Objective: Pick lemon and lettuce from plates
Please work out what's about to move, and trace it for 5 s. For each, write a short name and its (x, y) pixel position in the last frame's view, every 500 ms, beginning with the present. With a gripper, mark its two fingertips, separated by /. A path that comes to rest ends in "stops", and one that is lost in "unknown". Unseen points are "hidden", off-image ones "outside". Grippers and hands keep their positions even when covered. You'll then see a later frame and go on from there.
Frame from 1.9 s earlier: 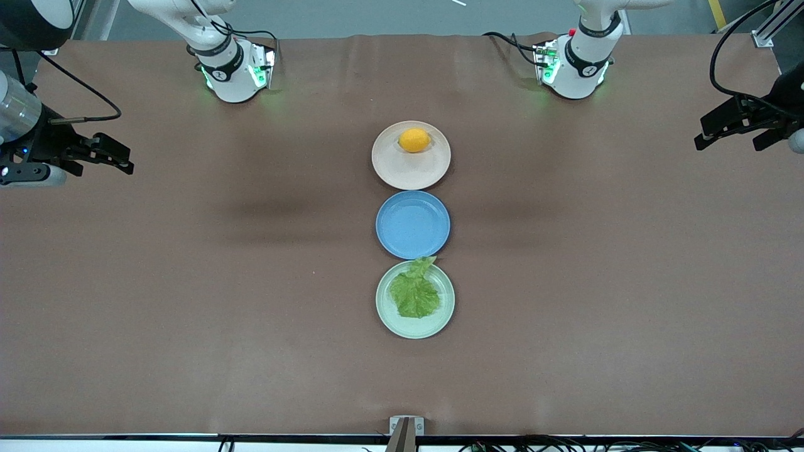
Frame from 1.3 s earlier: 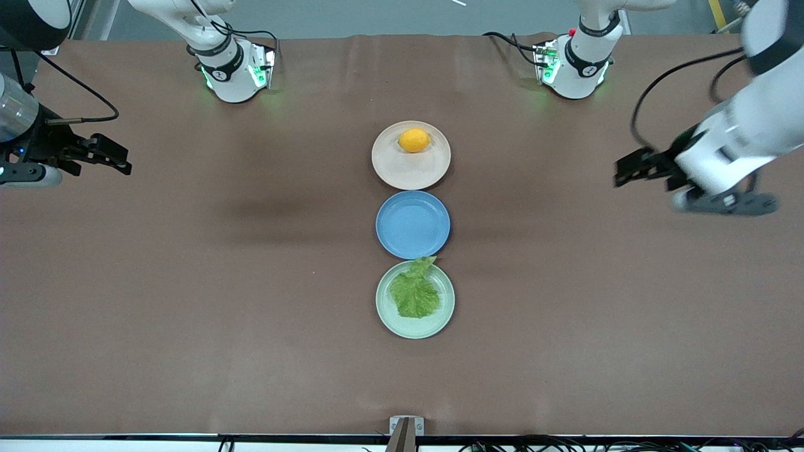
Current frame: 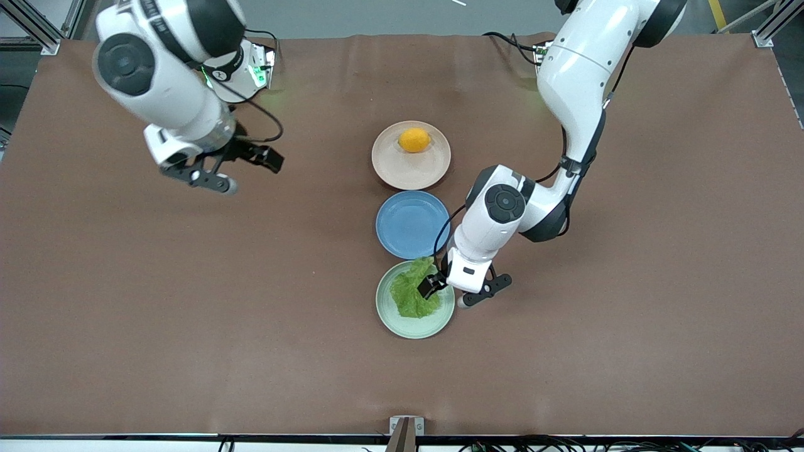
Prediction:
yellow lemon: (413, 141) (413, 141) (413, 141) (413, 141) (413, 141) (414, 141) (410, 148) (371, 178) (260, 217) (213, 240) (211, 245)
green lettuce leaf: (415, 291) (415, 291) (415, 291) (415, 291) (415, 291) (415, 292) (428, 290) (485, 275) (547, 274) (564, 280) (564, 282)
robot's left gripper: (426, 297)/(454, 282) (418, 304)/(443, 289) (416, 303)/(438, 290) (411, 298)/(434, 285) (414, 293)/(434, 282) (420, 290)/(427, 286) (420, 292)/(421, 291) (469, 279)/(470, 278) (556, 273)/(557, 272) (568, 281)/(569, 281) (564, 281)/(566, 280)
robot's right gripper: (237, 157)/(276, 168) (328, 111)/(354, 135) (379, 109)/(393, 135) (406, 129)/(415, 155) (407, 127)/(417, 152) (405, 129)/(415, 153) (410, 138)/(419, 155) (372, 170)/(390, 186) (248, 218)/(273, 225) (189, 248)/(214, 248) (207, 255)/(229, 252)

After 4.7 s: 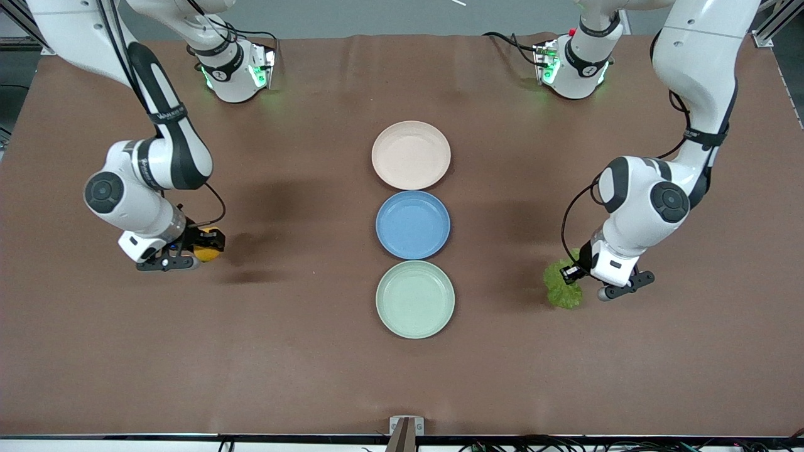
robot's left gripper: (567, 282)/(568, 282) (566, 280)/(569, 279) (568, 282)/(580, 279) (585, 263)/(618, 259) (631, 218)/(671, 216) (675, 185)/(723, 185) (698, 162)/(749, 161) (690, 156)/(742, 155) (696, 152)/(749, 150) stops
robot's right gripper: (196, 250)/(219, 248) (209, 254)/(232, 251) (203, 256)/(233, 251) (172, 245)/(208, 241) (88, 216)/(137, 213) (81, 222)/(130, 220) (89, 219)/(135, 218) (87, 196)/(132, 195) (79, 177)/(125, 176) stops

